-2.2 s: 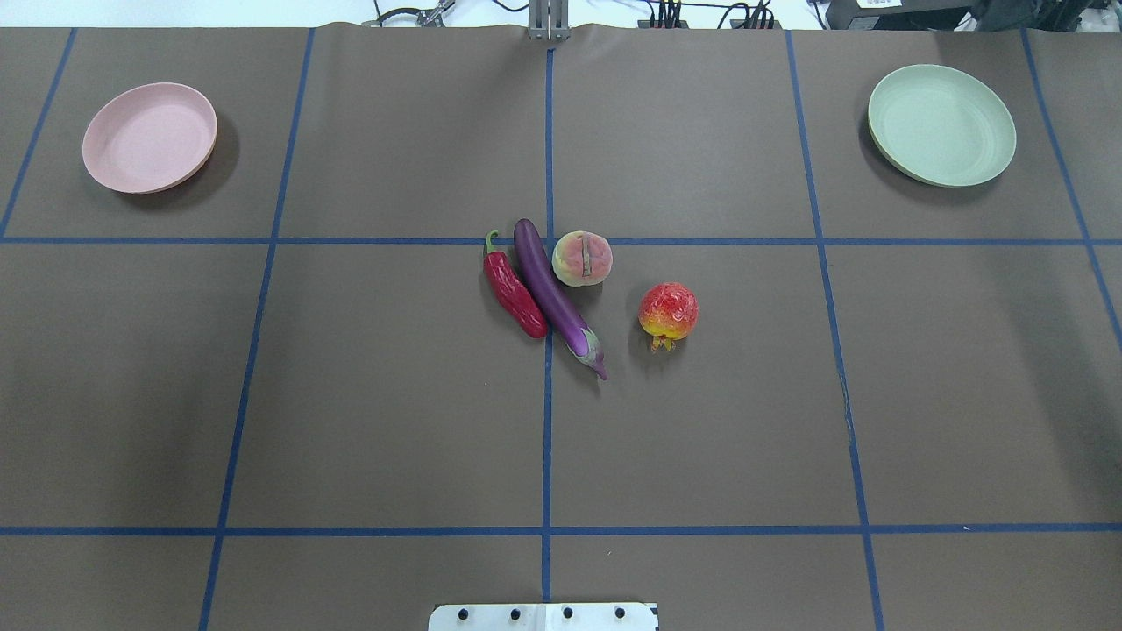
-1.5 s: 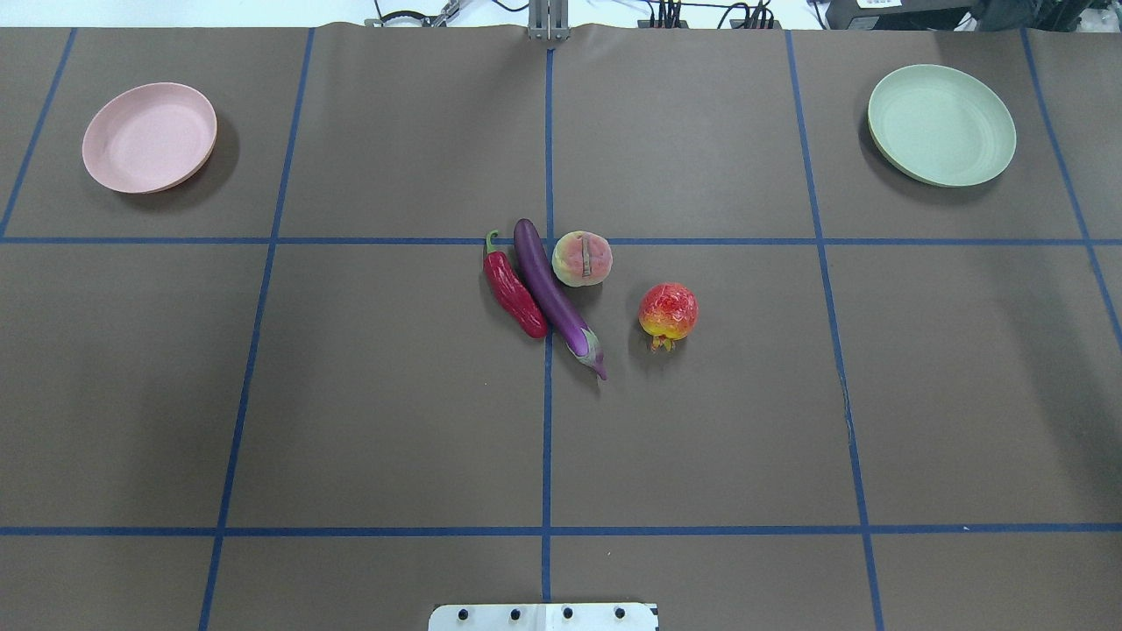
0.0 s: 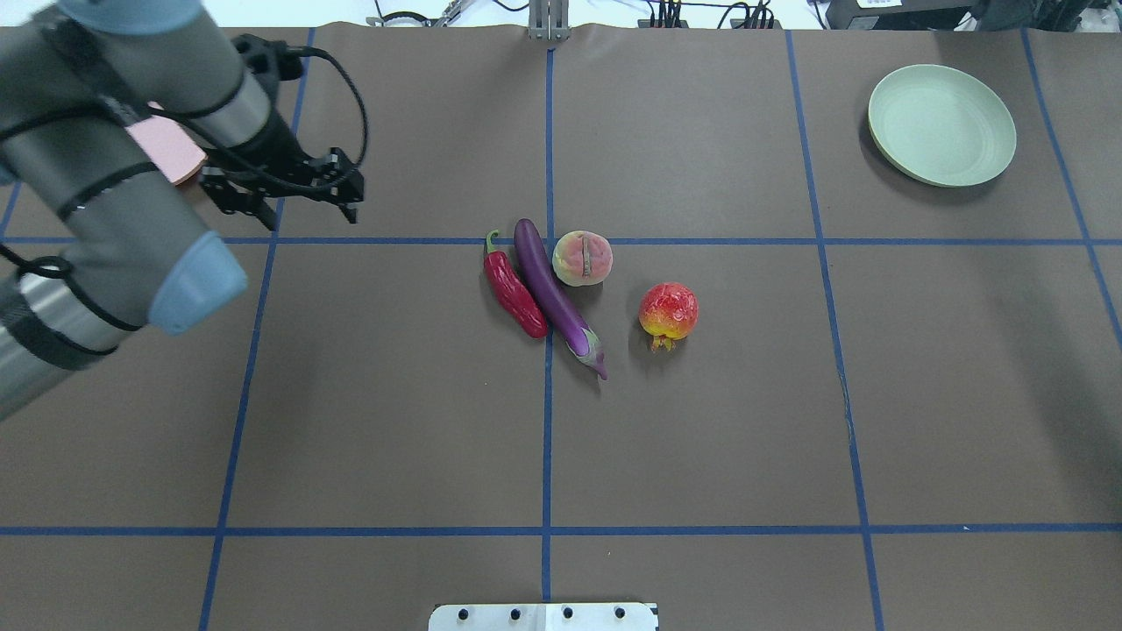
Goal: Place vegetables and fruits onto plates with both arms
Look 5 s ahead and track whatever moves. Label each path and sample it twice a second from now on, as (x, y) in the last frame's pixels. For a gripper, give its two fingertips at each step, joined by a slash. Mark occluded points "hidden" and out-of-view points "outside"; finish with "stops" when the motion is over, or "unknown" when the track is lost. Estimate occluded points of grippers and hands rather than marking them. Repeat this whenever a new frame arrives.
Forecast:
red chili pepper: (512, 289) (512, 289) (512, 289) (512, 290) (509, 293) (500, 293) (468, 238) (399, 163) (321, 102) hidden hidden
robot's left gripper: (317, 232)/(389, 224) (423, 259)/(487, 245) (458, 266)/(515, 253) (470, 276)/(516, 266) (478, 287)/(515, 280) (488, 291)/(508, 287) (459, 231)/(480, 227) (393, 154)/(414, 152) (292, 85)/(314, 85) (183, 58)/(206, 61) (123, 60)/(146, 66)
robot's right gripper: outside outside outside outside outside outside outside (989, 141)/(1057, 154) (835, 160)/(903, 176) (742, 180)/(810, 197) (682, 205)/(748, 222)

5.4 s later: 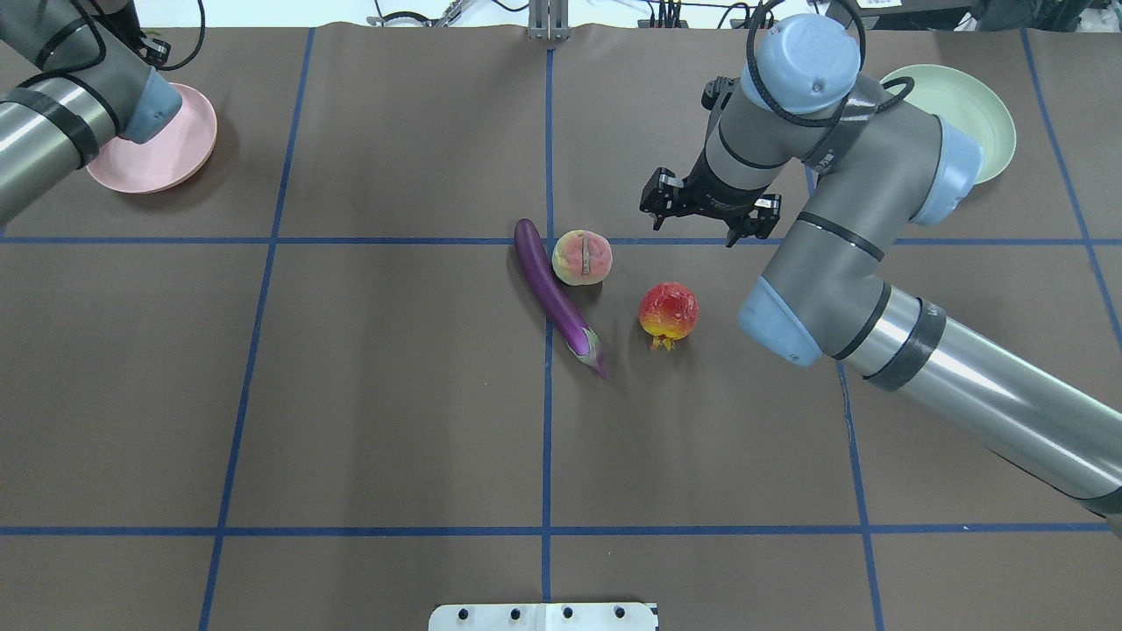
red pomegranate: (668, 314) (668, 314) (668, 314) (668, 314) (667, 314) (667, 314) (677, 295) (704, 249) (800, 165) (890, 130) (938, 105)
robot's left gripper: (115, 73)/(139, 80) (93, 61)/(154, 80) (88, 57)/(157, 79) (88, 59)/(157, 80) (89, 59)/(158, 81) (100, 52)/(169, 72) (175, 59)/(242, 70) (330, 134)/(395, 123) (457, 238)/(523, 217) (538, 332)/(604, 309) (552, 352)/(615, 332)
robot's right gripper: (658, 226)/(724, 241) (634, 251)/(699, 263) (636, 265)/(701, 276) (636, 284)/(700, 293) (638, 292)/(702, 302) (642, 298)/(695, 307) (648, 289)/(694, 298) (693, 219)/(741, 231) (778, 150)/(829, 159) (865, 118)/(918, 120) (916, 95)/(965, 94)

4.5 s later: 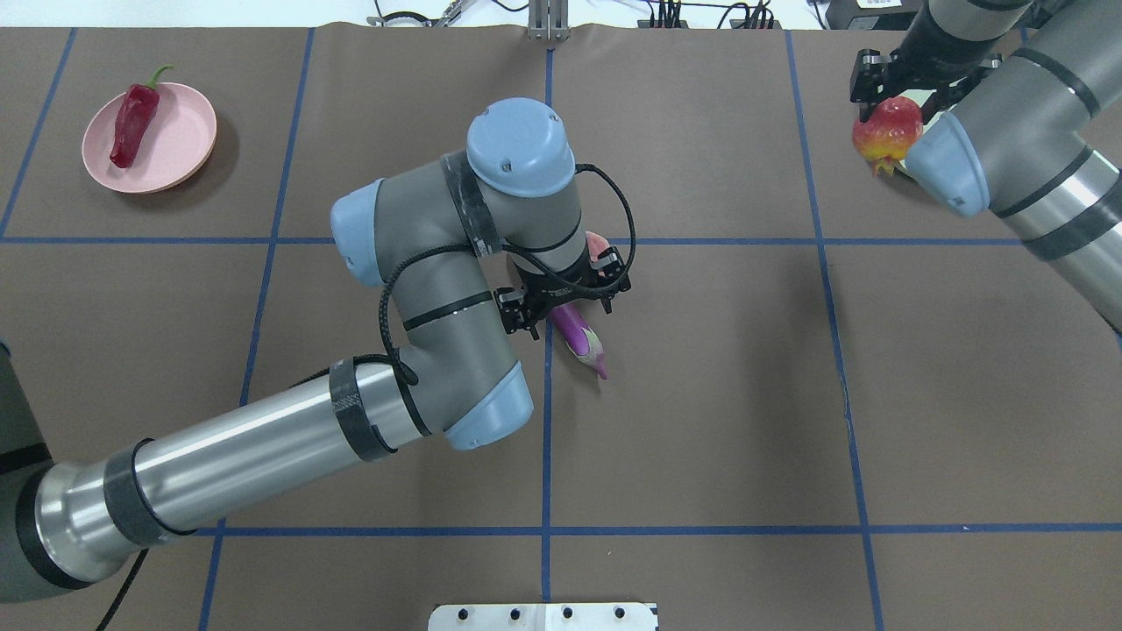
purple eggplant: (556, 298) (556, 298) (556, 298) (554, 287) (552, 272) (549, 257) (476, 191) (383, 110) hidden hidden hidden
red pomegranate: (887, 131) (936, 106) (955, 102) (950, 112) (942, 122) (933, 133) hidden hidden (927, 135) stops
robot's left gripper: (536, 328)/(602, 305) (552, 352)/(615, 332) (554, 351)/(613, 332) (554, 348)/(604, 332) (567, 341)/(589, 334) (563, 305)/(582, 300) (515, 242)/(534, 236) (395, 149)/(415, 146) (235, 82)/(256, 83) (140, 67)/(162, 73) (123, 88)/(144, 96)
robot's right gripper: (861, 120)/(914, 122) (915, 95)/(963, 94) (933, 95)/(981, 93) (940, 97)/(987, 94) (932, 103)/(978, 99) (913, 111)/(965, 107) (880, 103)/(944, 103) (821, 86)/(885, 97) (703, 109)/(765, 132) (626, 147)/(687, 173) (594, 178)/(655, 203)

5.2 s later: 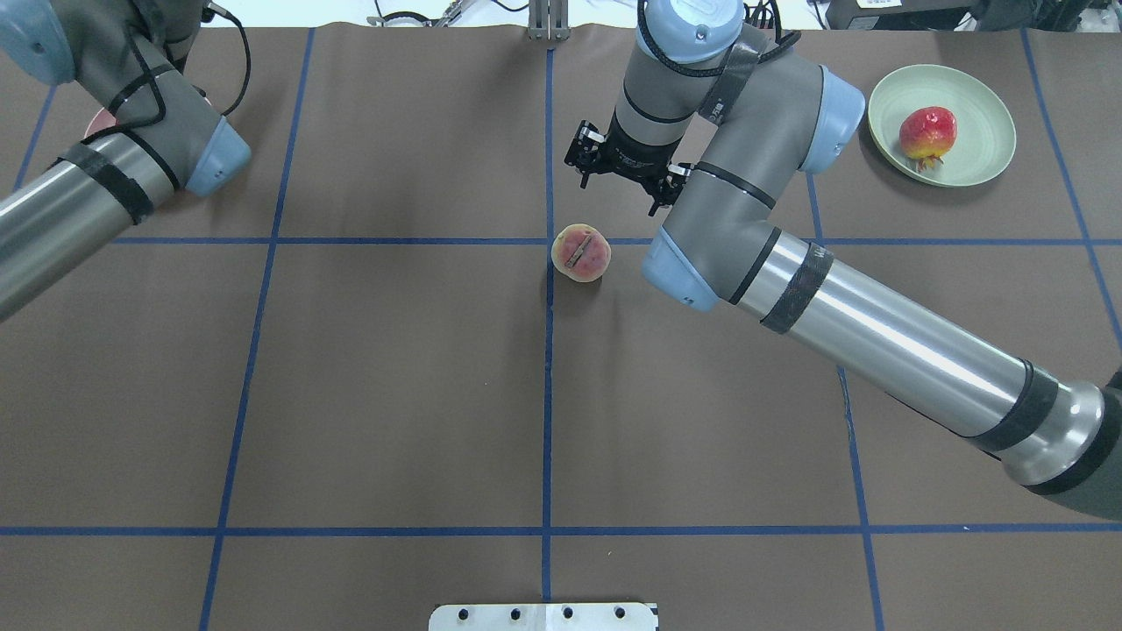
pink-yellow peach: (580, 252) (580, 252) (580, 252) (580, 252) (580, 252) (580, 253) (580, 256) (579, 259) (579, 255) (591, 209) (628, 160)
robot's left gripper: (132, 108)/(152, 117) (124, 114)/(155, 131) (82, 64)/(151, 105) (68, 51)/(139, 92) (60, 48)/(133, 89) (58, 47)/(131, 88) (58, 45)/(131, 86) (57, 43)/(131, 84) (56, 42)/(130, 83) (66, 46)/(140, 85) (37, 85)/(114, 114)
robot's right gripper: (586, 186)/(648, 211) (574, 202)/(635, 226) (559, 235)/(620, 257) (556, 244)/(616, 263) (557, 237)/(618, 255) (553, 236)/(613, 253) (554, 241)/(614, 258) (550, 251)/(609, 267) (549, 256)/(603, 270) (546, 222)/(600, 239) (583, 153)/(640, 175)

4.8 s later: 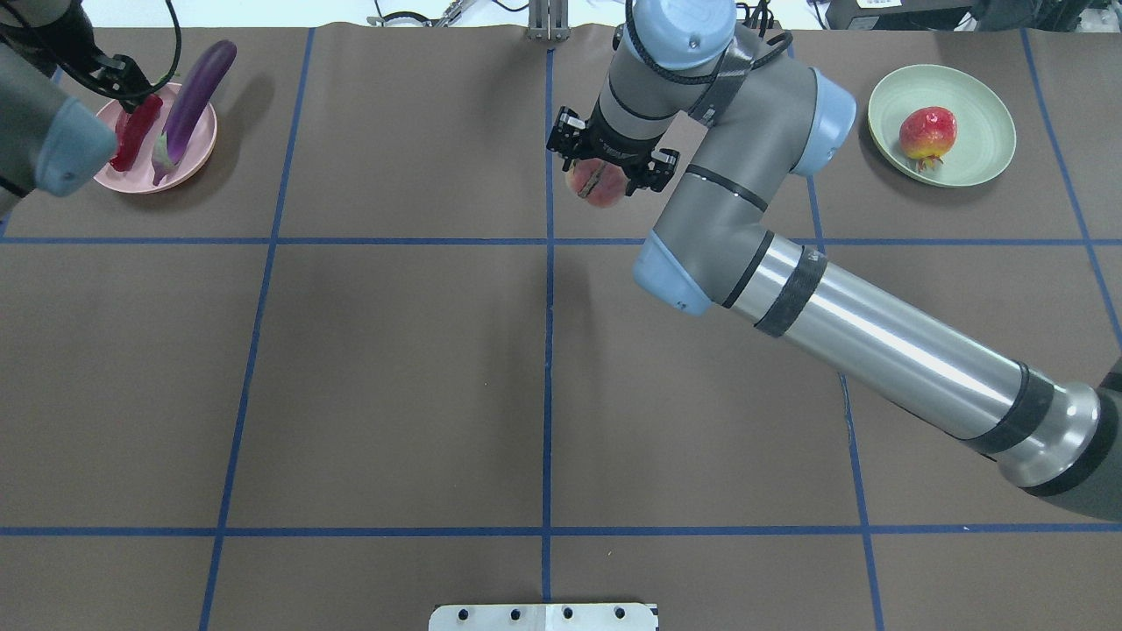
pink-yellow peach: (600, 177) (691, 122) (822, 73) (923, 42) (970, 39) (972, 62) (970, 88) (968, 89) (952, 84) stops
robot's left gripper: (56, 73)/(131, 105) outside/(42, 120) outside outside outside outside outside outside outside outside outside
robot's right gripper: (567, 172)/(623, 194) (649, 116)/(706, 135) (789, 70)/(847, 75) (903, 48)/(960, 42) (939, 51)/(994, 39) (935, 82)/(989, 66) (930, 86)/(991, 69) (972, 68)/(1036, 54) (1063, 89)/outside outside outside

